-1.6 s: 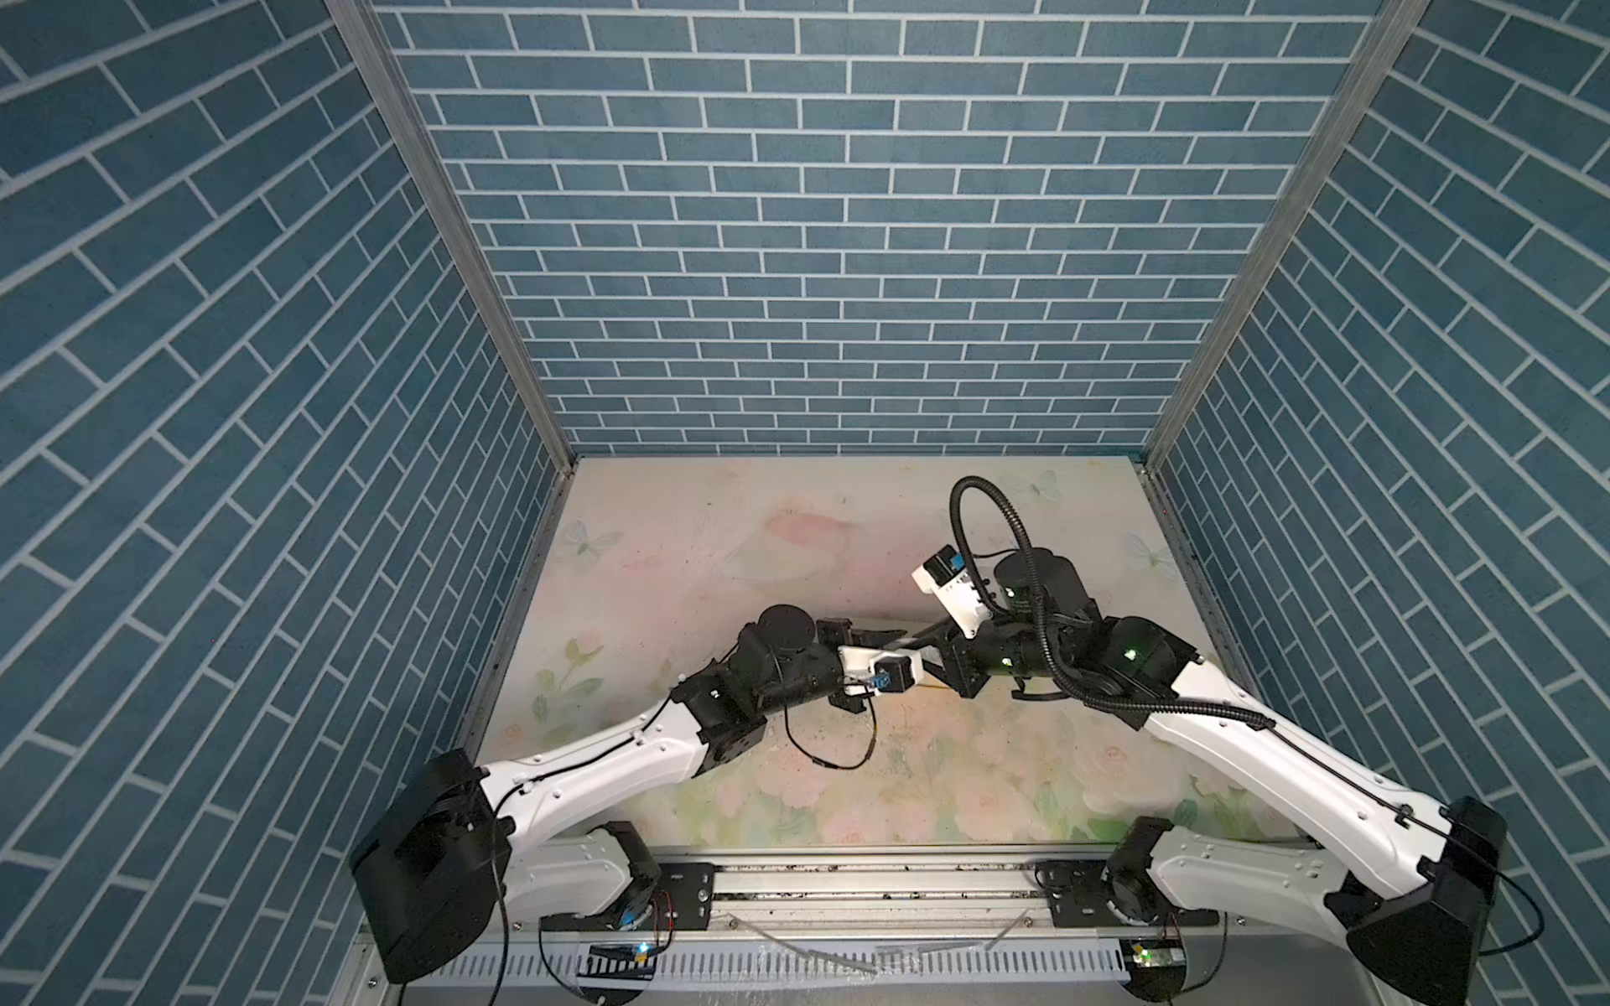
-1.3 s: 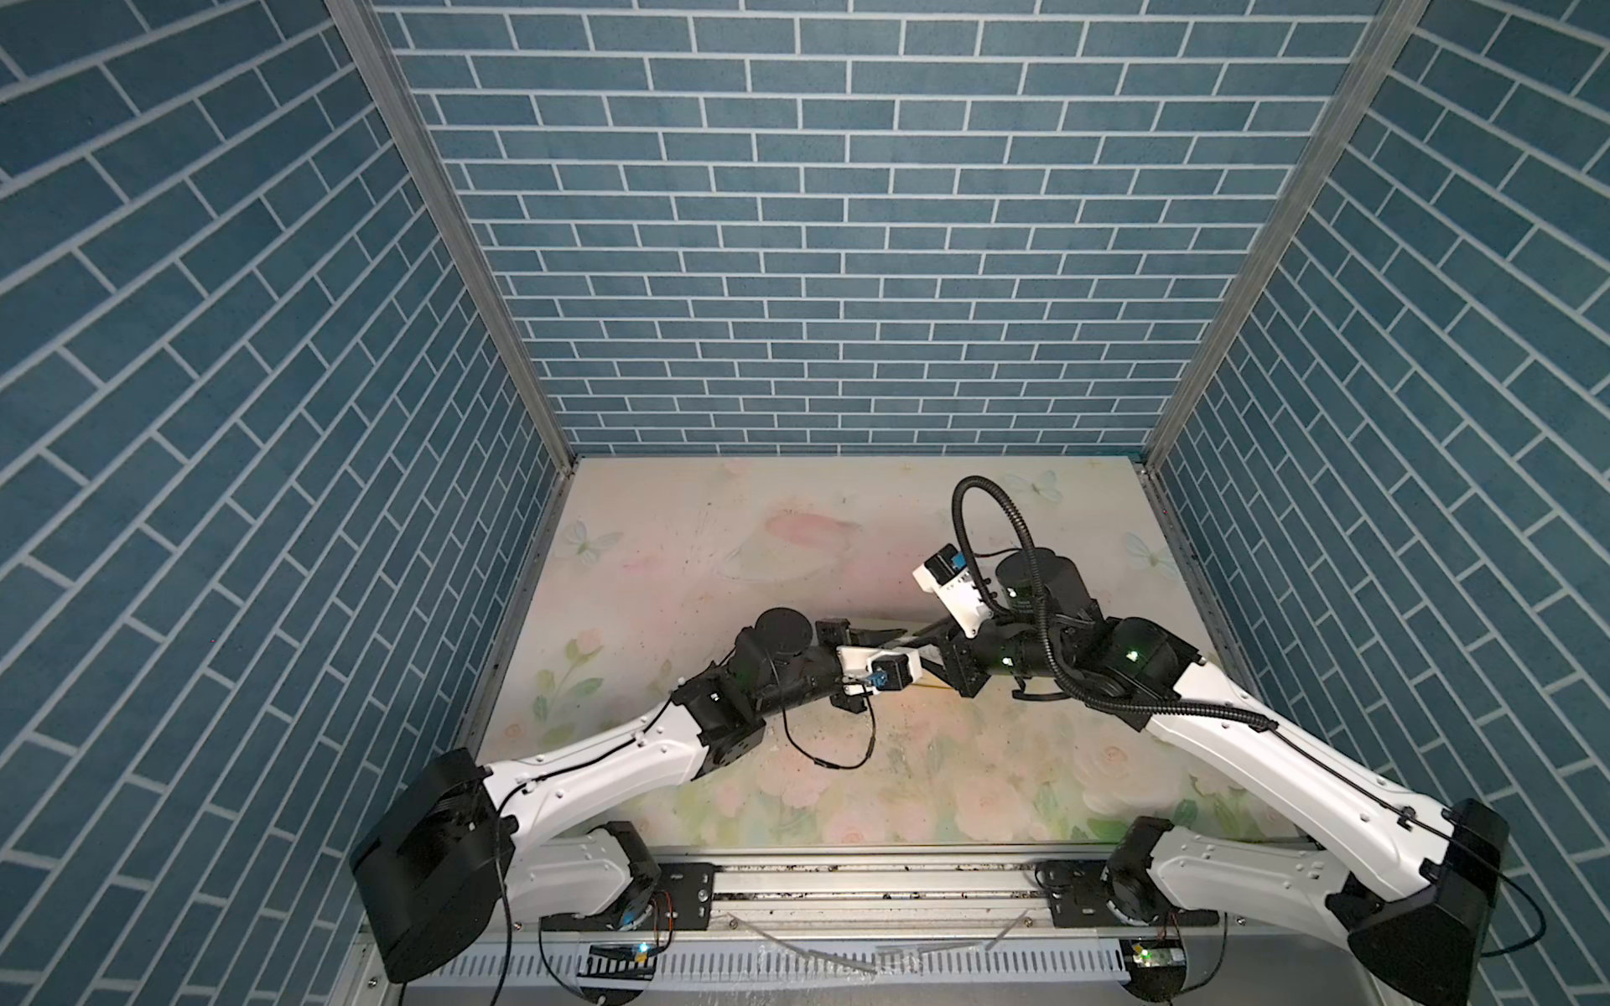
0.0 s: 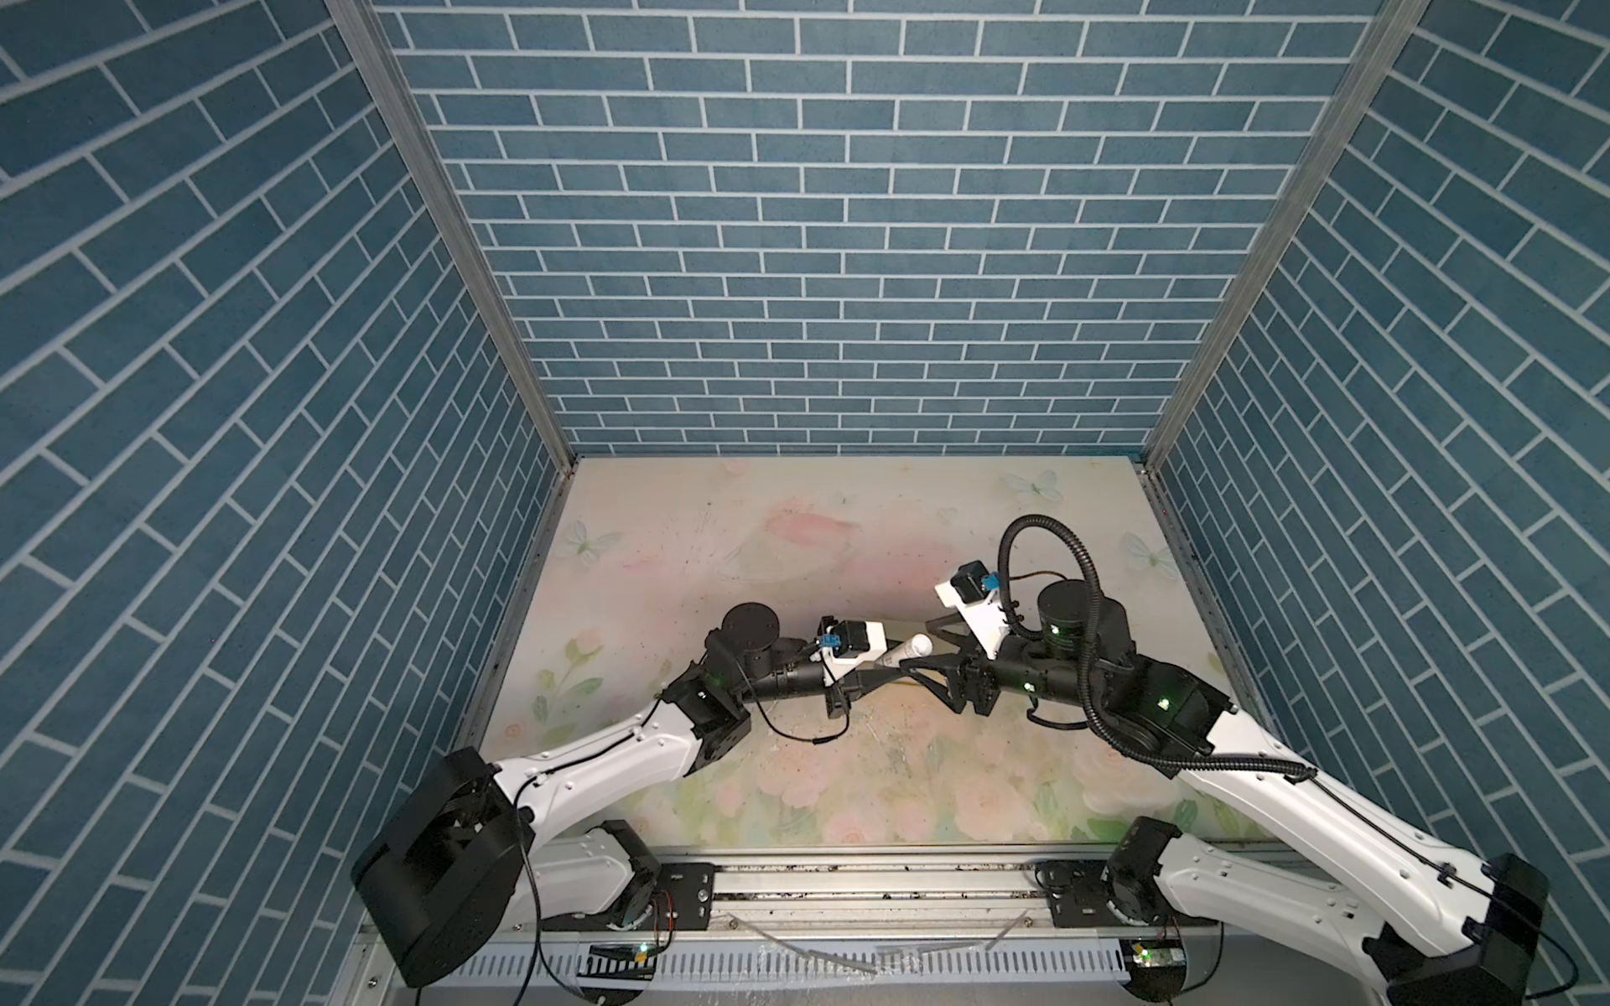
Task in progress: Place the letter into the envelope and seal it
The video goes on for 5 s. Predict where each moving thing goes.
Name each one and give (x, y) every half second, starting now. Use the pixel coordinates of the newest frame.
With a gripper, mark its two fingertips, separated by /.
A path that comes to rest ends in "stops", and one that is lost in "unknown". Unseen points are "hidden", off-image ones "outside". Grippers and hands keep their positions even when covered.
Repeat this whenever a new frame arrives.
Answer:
robot's left gripper: (910, 650)/(914, 669) (908, 650)/(912, 668) (885, 618)/(905, 666) (882, 661)/(894, 700) (892, 673)/(898, 689) (919, 688)/(919, 688) (921, 658)/(940, 686) (883, 640)/(911, 665) (868, 679)/(893, 702) (865, 691)/(888, 712) (868, 697)/(881, 708)
robot's right gripper: (902, 663)/(926, 628) (893, 658)/(901, 643) (927, 627)/(941, 618) (992, 616)/(1009, 613) (999, 613)/(1017, 611) (998, 618)/(1015, 616) (987, 613)/(1004, 611) (964, 613)/(980, 611) (950, 616)/(964, 614) (929, 630)/(943, 628) (898, 647)/(912, 643)

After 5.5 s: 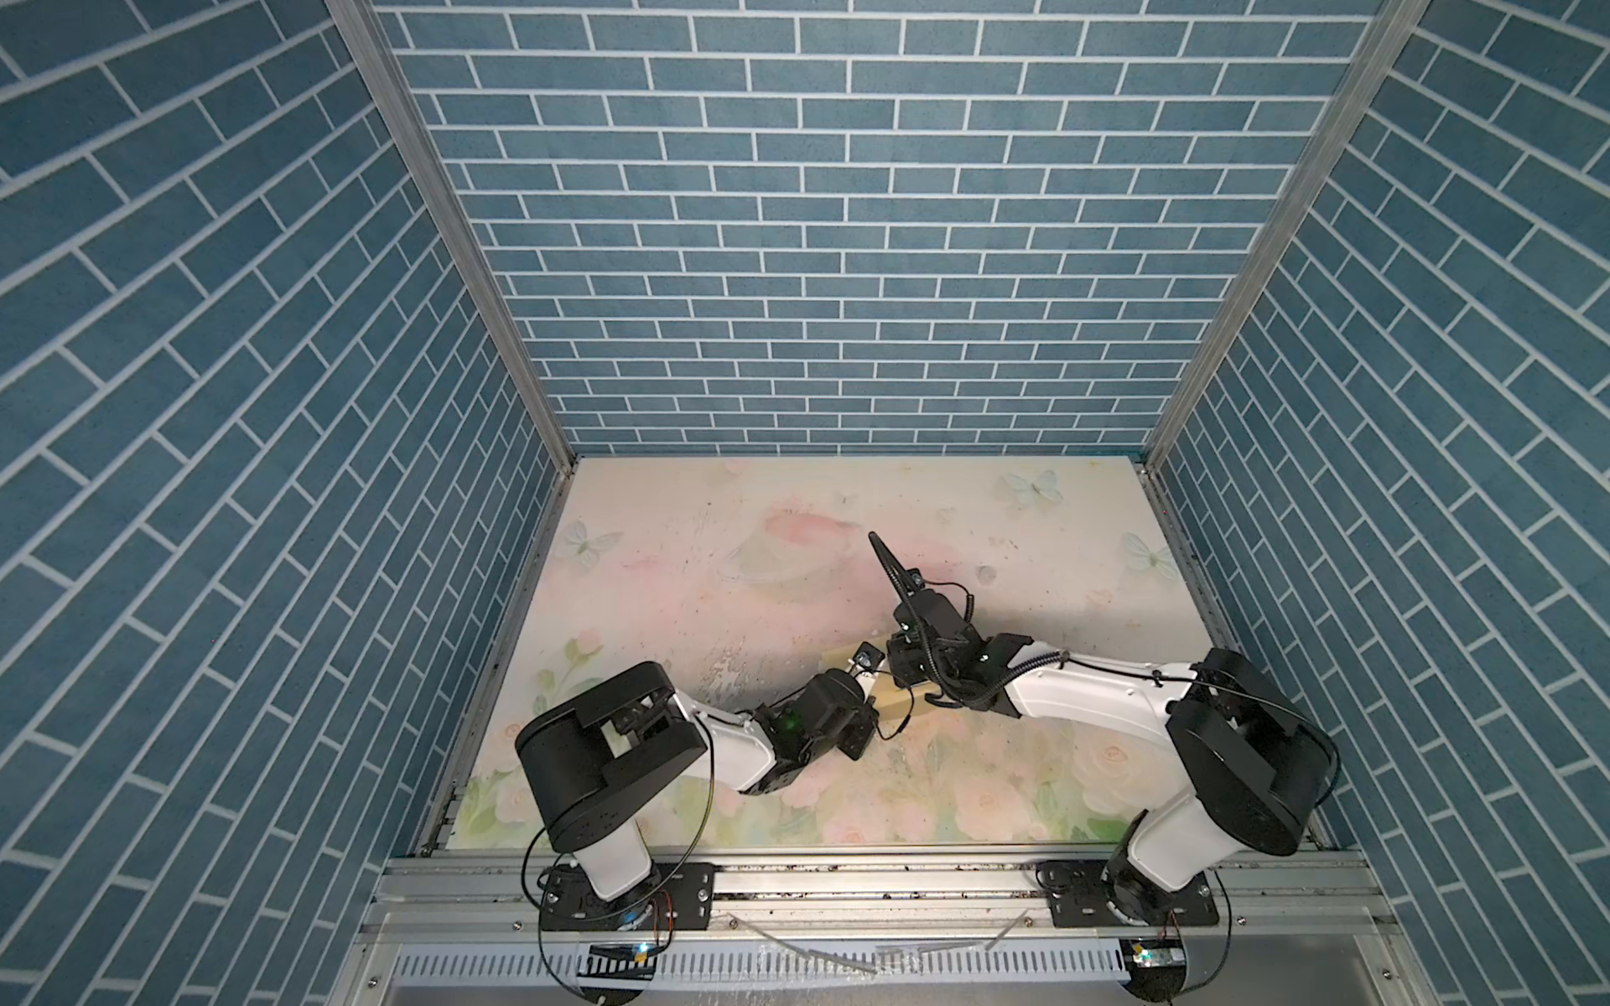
tan envelope: (901, 674) (898, 674) (898, 674) (907, 671) (916, 669) (921, 668) (926, 664) stops
robot's left gripper: (870, 699)/(874, 703) (867, 697)/(867, 697) (868, 694)/(868, 694) (873, 692)/(873, 692) (875, 692)/(875, 692) (876, 692)/(876, 692) (891, 641)/(891, 641) (899, 672)/(899, 672) stops
robot's right gripper: (891, 646)/(905, 642) (889, 643)/(903, 639) (895, 640)/(909, 636) (906, 637)/(921, 633) (921, 637)/(936, 634) (930, 636)/(945, 633) (924, 636)/(938, 632) (921, 637)/(935, 632) (922, 638)/(937, 633) (930, 640)/(945, 636) (947, 644)/(962, 641)

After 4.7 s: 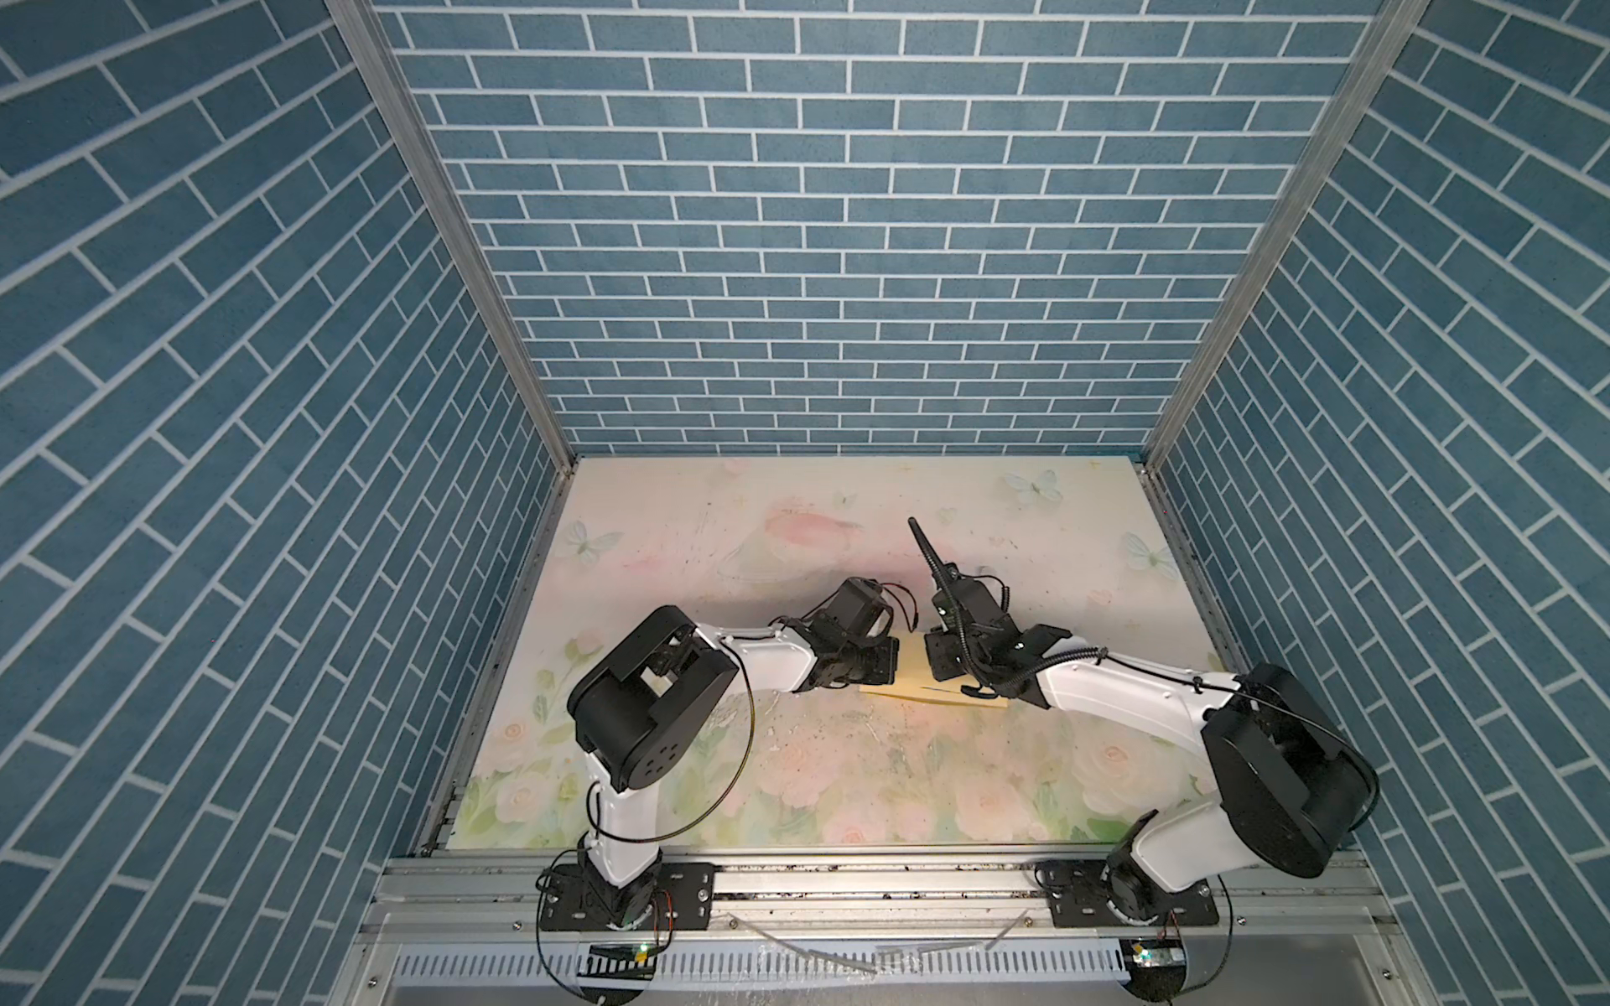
robot's right gripper: (935, 642)/(950, 637) (952, 644)/(967, 641) (941, 637)/(957, 632) (909, 644)/(923, 639) (913, 647)/(928, 642) (940, 653)/(954, 648) (958, 658)/(974, 654) (932, 633)/(947, 629) (903, 643)/(918, 639) (911, 646)/(926, 642) (933, 653)/(948, 649)

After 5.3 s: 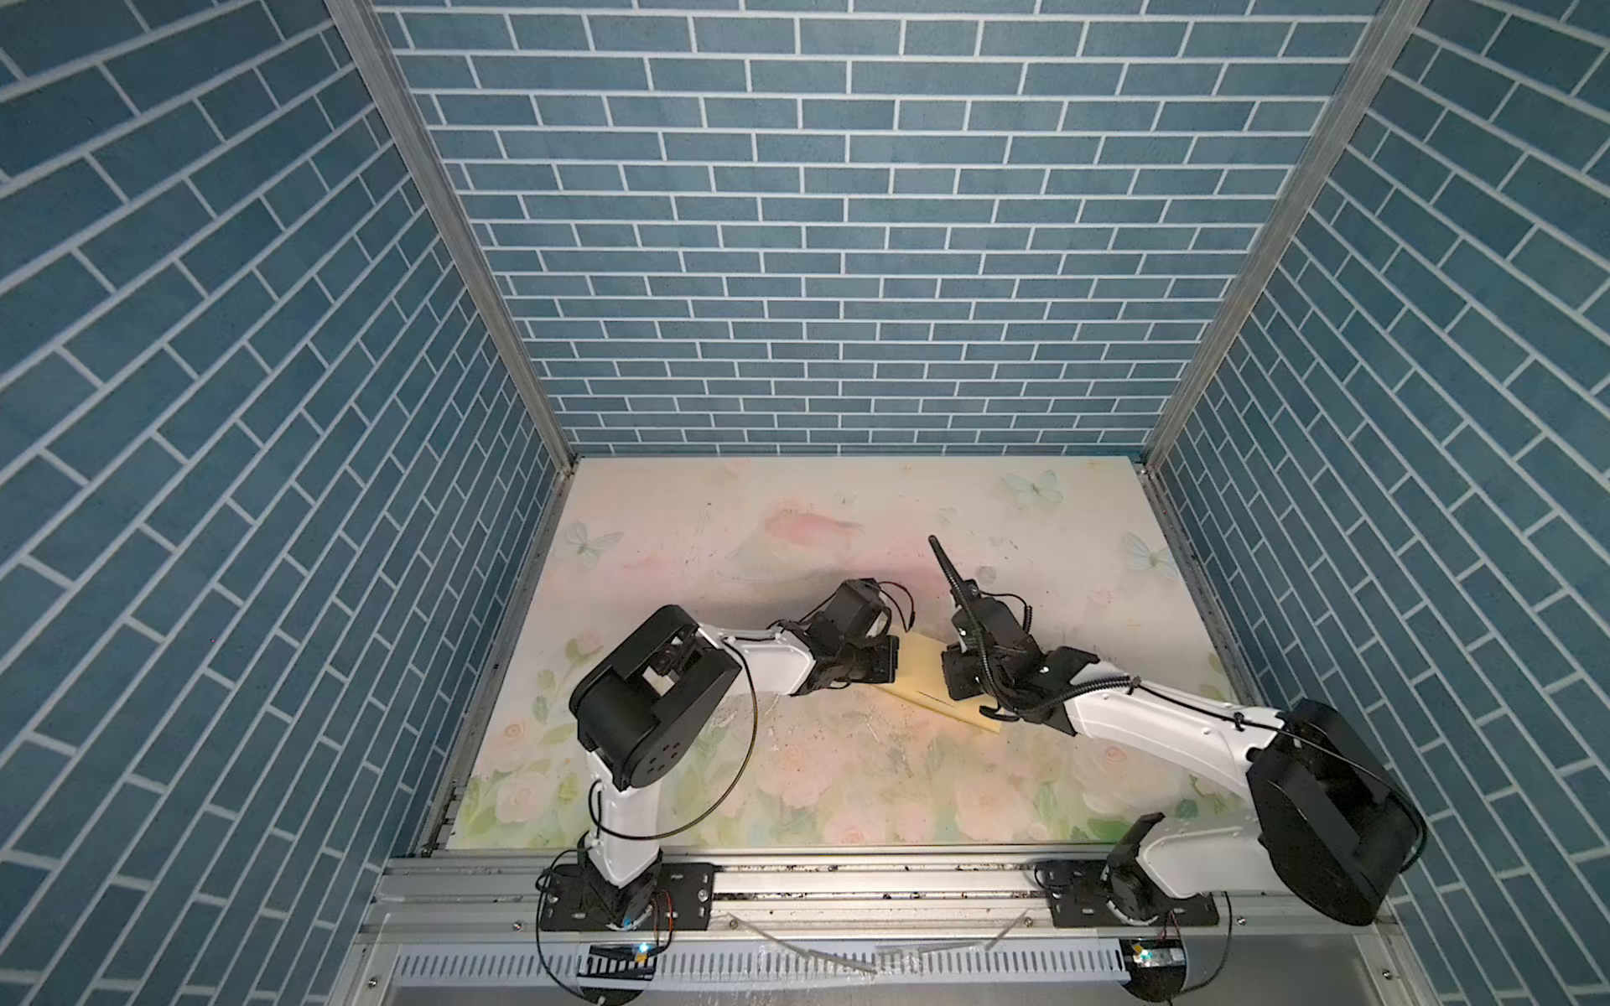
robot's right gripper: (950, 661)/(965, 657) (951, 654)/(966, 650) (914, 645)/(929, 641) (912, 648)/(926, 643) (933, 665)/(948, 660) (955, 679)/(970, 675) (935, 653)/(950, 649) (920, 668)/(935, 662) (915, 659)/(930, 654) (931, 672)/(946, 666) (943, 681)/(959, 676)

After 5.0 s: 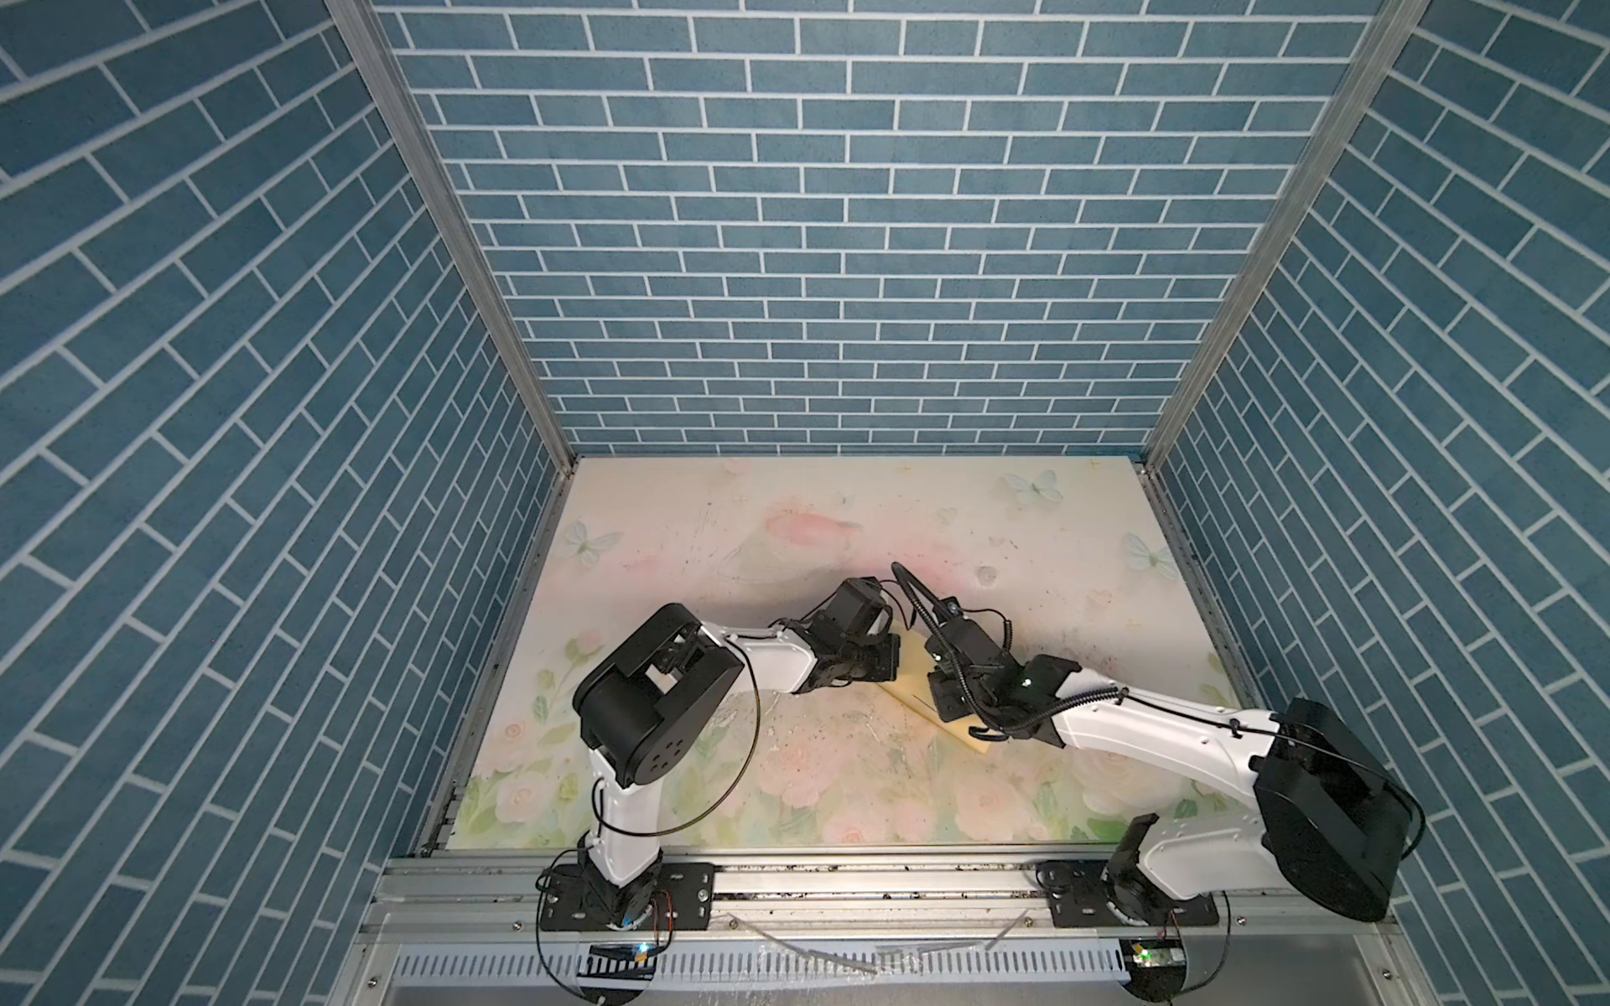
white glue stick: hidden hidden hidden (989, 581) (953, 563) (932, 562) (926, 568) hidden hidden hidden hidden
robot's left gripper: (894, 662)/(894, 662) (894, 662)/(894, 662) (877, 657)/(888, 657) (873, 568)/(916, 555) (880, 576)/(901, 530) (904, 581)/(911, 531) (919, 568)/(920, 534) (924, 556)/(924, 542) (880, 559)/(888, 550) (818, 563)/(833, 561) (785, 578)/(800, 575)
robot's right gripper: (943, 681)/(959, 676) (949, 683)/(964, 678) (979, 617)/(996, 615) (985, 578)/(1002, 575) (947, 563)/(962, 555) (923, 568)/(937, 558) (915, 572)/(929, 562) (919, 566)/(933, 555) (918, 594)/(966, 567) (926, 688)/(980, 681) (905, 714)/(948, 697)

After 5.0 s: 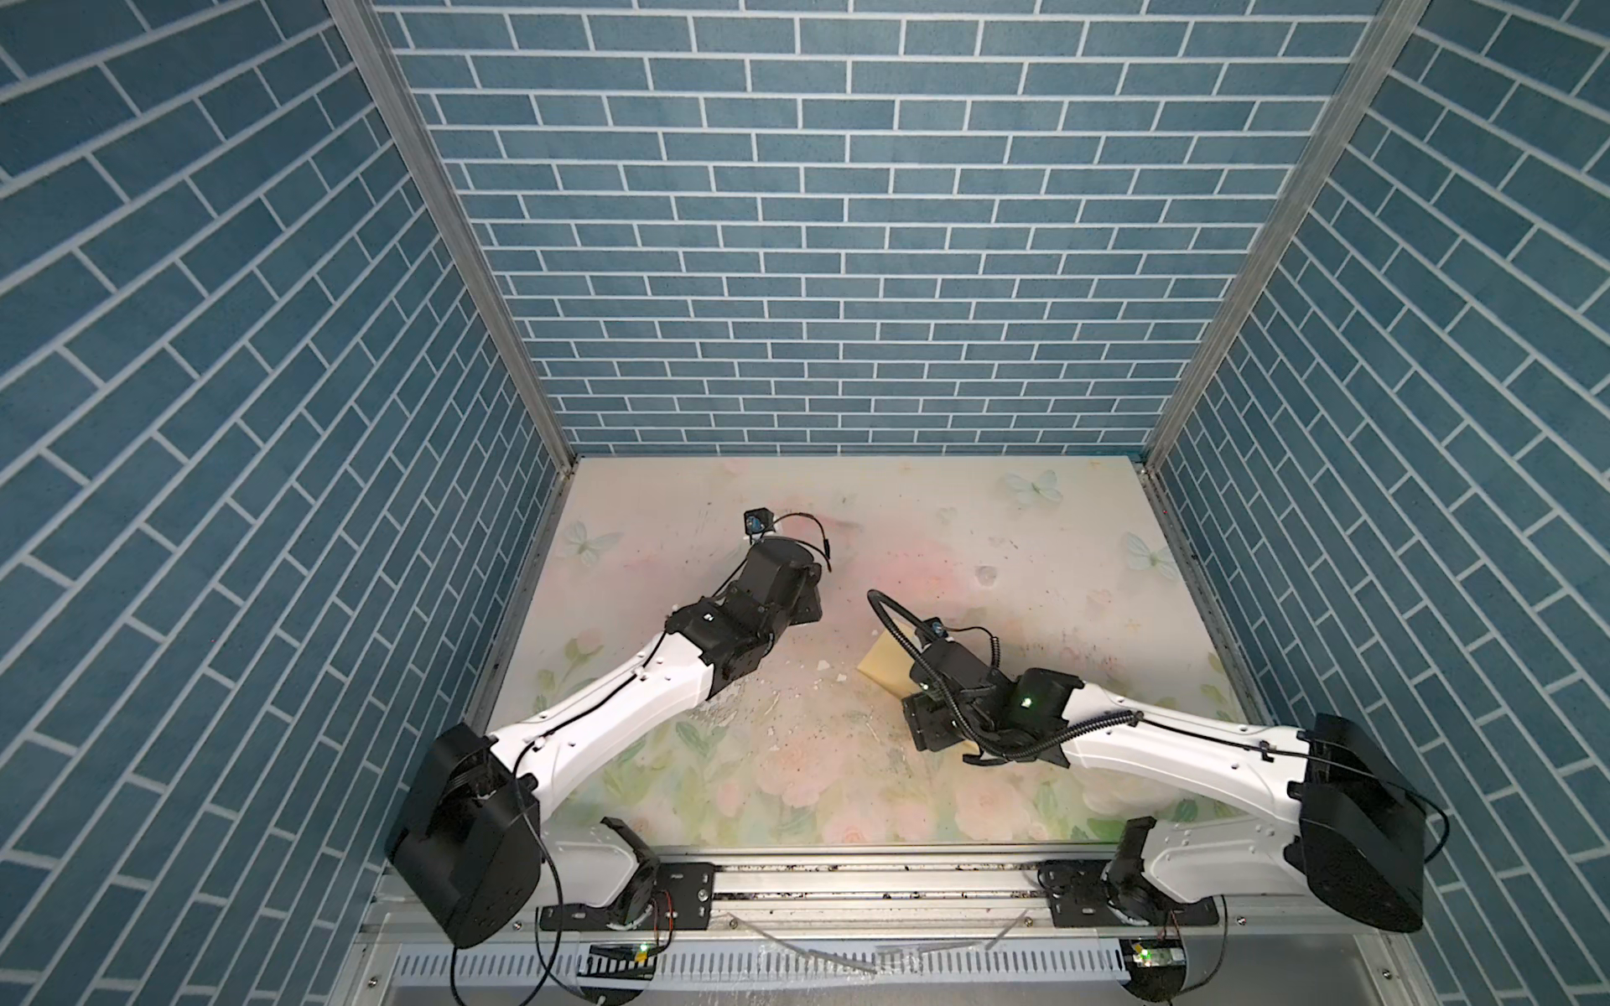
tan envelope: (936, 687) (930, 687) (922, 688) (902, 684) (913, 669) (913, 669) (913, 669) (911, 665) (908, 659) stops
robot's left gripper: (789, 579)/(804, 576) (765, 577)/(780, 574) (756, 577)/(770, 573) (746, 578)/(760, 573) (749, 581)/(763, 576) (756, 581)/(771, 577) stops
robot's right gripper: (906, 714)/(951, 697) (900, 713)/(916, 702) (901, 710)/(902, 708) (908, 713)/(907, 705) (900, 683)/(946, 633) (929, 676)/(982, 701) (912, 691)/(945, 716) (914, 687)/(932, 704) (918, 697)/(933, 710) (917, 695)/(928, 706) (930, 700)/(931, 701)

